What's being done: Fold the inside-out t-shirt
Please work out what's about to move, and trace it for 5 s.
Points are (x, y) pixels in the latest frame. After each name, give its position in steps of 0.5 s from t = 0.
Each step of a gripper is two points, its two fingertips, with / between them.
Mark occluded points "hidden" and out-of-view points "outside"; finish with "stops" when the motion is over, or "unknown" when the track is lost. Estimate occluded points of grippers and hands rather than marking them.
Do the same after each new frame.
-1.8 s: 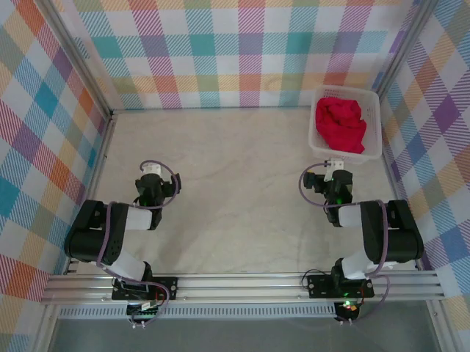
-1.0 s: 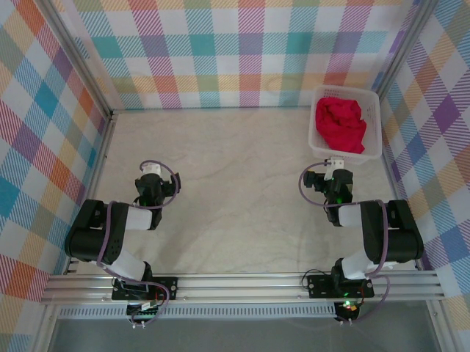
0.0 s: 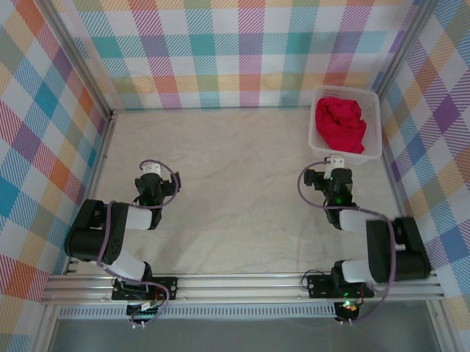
red t-shirt: (340, 124) (340, 124) (339, 124) (335, 130) (330, 137) (323, 137) (306, 113) (251, 154) (239, 166) (236, 164) (231, 160)
white plastic basket: (345, 123) (345, 123) (344, 123) (342, 126) (339, 129) stops
robot's left gripper: (147, 177)/(172, 173) (141, 142)/(167, 135) (134, 175)/(157, 159) (140, 177)/(161, 161) (152, 183)/(173, 169) (156, 186)/(175, 173) (159, 188)/(178, 175) (159, 190)/(174, 178) (192, 207)/(205, 199) (205, 211)/(214, 207) (204, 205)/(204, 205)
robot's right gripper: (311, 167)/(336, 168) (329, 131)/(351, 146) (327, 119)/(338, 136) (331, 133)/(332, 134) (320, 132)/(320, 133) (328, 110)/(329, 110) (316, 57)/(317, 57) (260, 104)/(261, 105) (249, 135)/(265, 139) (252, 168)/(267, 171) (253, 173)/(254, 173)

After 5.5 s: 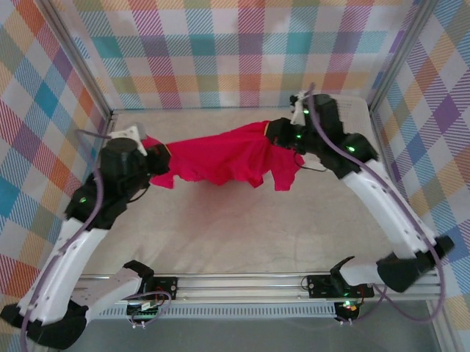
red t-shirt: (226, 156) (224, 162) (221, 169) (220, 172) (220, 172) (224, 180) (229, 189) (226, 180) (221, 165) (217, 151) (213, 188)
robot's left gripper: (164, 149)/(164, 149) (166, 119)/(166, 119) (166, 176)/(183, 171) (177, 218)/(195, 212) (182, 222)/(195, 217) (173, 188)/(173, 187) (164, 179)/(164, 179) (157, 206)/(174, 200) (176, 210)/(184, 206) (165, 151)/(165, 151) (141, 190)/(148, 186)
robot's right gripper: (268, 129)/(269, 129) (266, 118)/(266, 119) (263, 157)/(276, 161) (259, 176)/(272, 180) (267, 179)/(283, 183) (277, 166)/(278, 166) (280, 165)/(281, 165) (267, 203)/(283, 205) (265, 201)/(265, 201) (260, 155)/(260, 155) (289, 213)/(298, 213)

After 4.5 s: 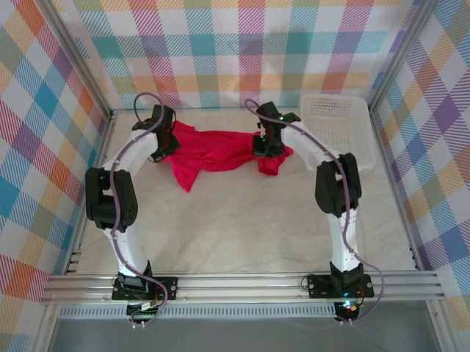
red t-shirt: (217, 151) (213, 188) (209, 218) (230, 206) (241, 201) (239, 202) (237, 204) (233, 210) (234, 209) (231, 204) (224, 186)
robot's left gripper: (166, 152)/(167, 152) (141, 185)/(146, 182) (144, 204)/(159, 196) (161, 212)/(173, 205) (195, 149)/(207, 145) (187, 171)/(200, 167) (171, 171)/(171, 171) (150, 180)/(158, 176) (198, 169)/(213, 168) (203, 176)/(205, 176) (175, 132)/(177, 131)
robot's right gripper: (258, 155)/(259, 155) (290, 208)/(295, 208) (263, 193)/(274, 193) (242, 193)/(249, 194) (248, 216)/(259, 217) (244, 184)/(253, 185) (262, 185)/(262, 186) (262, 191)/(271, 193) (241, 154)/(250, 155) (254, 153)/(255, 153) (280, 123)/(281, 123)

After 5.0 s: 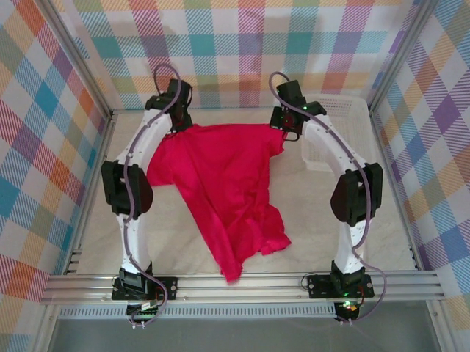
red t-shirt: (224, 186) (226, 179) (226, 176) (221, 158) (219, 155) (219, 155) (219, 156) (217, 161) (216, 166) stops
robot's left gripper: (175, 127)/(177, 127) (171, 141)/(187, 138) (186, 182)/(201, 177) (182, 146)/(195, 142) (167, 199)/(183, 194) (177, 223)/(190, 217) (173, 216)/(173, 216) (153, 214)/(153, 214) (149, 226)/(161, 218) (176, 217)/(189, 212) (206, 219)/(216, 217)
robot's right gripper: (282, 122)/(282, 122) (269, 133)/(281, 135) (252, 175)/(261, 178) (252, 150)/(261, 153) (256, 196)/(268, 199) (247, 218)/(259, 222) (251, 210)/(252, 211) (282, 215)/(283, 215) (276, 222)/(285, 223) (261, 221)/(270, 222) (270, 222)/(278, 224)

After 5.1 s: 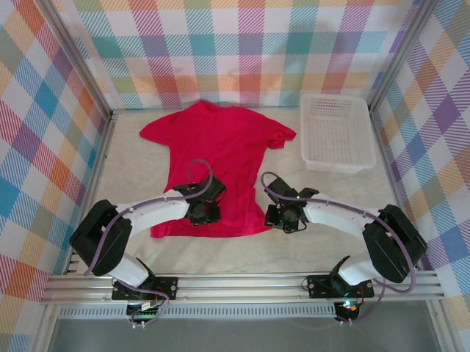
red t-shirt: (215, 168) (215, 168) (215, 168) (215, 168) (215, 167) (215, 167) (218, 166) (223, 165) (226, 161) (222, 153) (223, 146)
robot's left gripper: (208, 219)/(213, 218) (211, 211)/(211, 211) (210, 209)/(210, 209) (218, 202)/(218, 202) (243, 179)/(243, 179) (231, 177)/(232, 177) (241, 180)/(241, 180) (271, 149)/(271, 149) (252, 146)/(253, 146) (249, 139)/(249, 139) (251, 130)/(251, 130)
robot's right gripper: (269, 223)/(277, 225) (264, 227)/(274, 230) (264, 224)/(267, 224) (268, 213)/(268, 213) (267, 219)/(279, 223) (245, 217)/(254, 220) (284, 196)/(285, 197) (279, 212)/(281, 213) (253, 205)/(254, 205) (232, 176)/(247, 180) (216, 161)/(225, 166)

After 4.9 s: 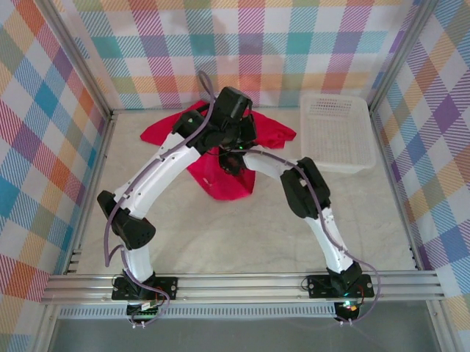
red t-shirt: (221, 144) (232, 157) (242, 170) (243, 177) (252, 185) (254, 179) (253, 174) (250, 180) (247, 186) (245, 188) (242, 183)
robot's left gripper: (251, 133)/(251, 133) (222, 126)/(222, 126) (181, 152)/(181, 152) (170, 180)/(173, 177) (218, 183)/(232, 175) (250, 182)/(258, 177) (189, 153)/(190, 152) (200, 178)/(200, 178) (208, 184)/(209, 184) (206, 190)/(206, 190) (205, 190)/(206, 190)
robot's right gripper: (215, 159)/(229, 168) (237, 175)/(238, 175) (247, 136)/(247, 136) (255, 134)/(256, 134) (264, 151)/(265, 152) (267, 149)/(268, 150) (298, 133)/(298, 134) (285, 181)/(288, 184) (250, 175)/(261, 178) (231, 174)/(245, 179) (238, 175)/(238, 175)

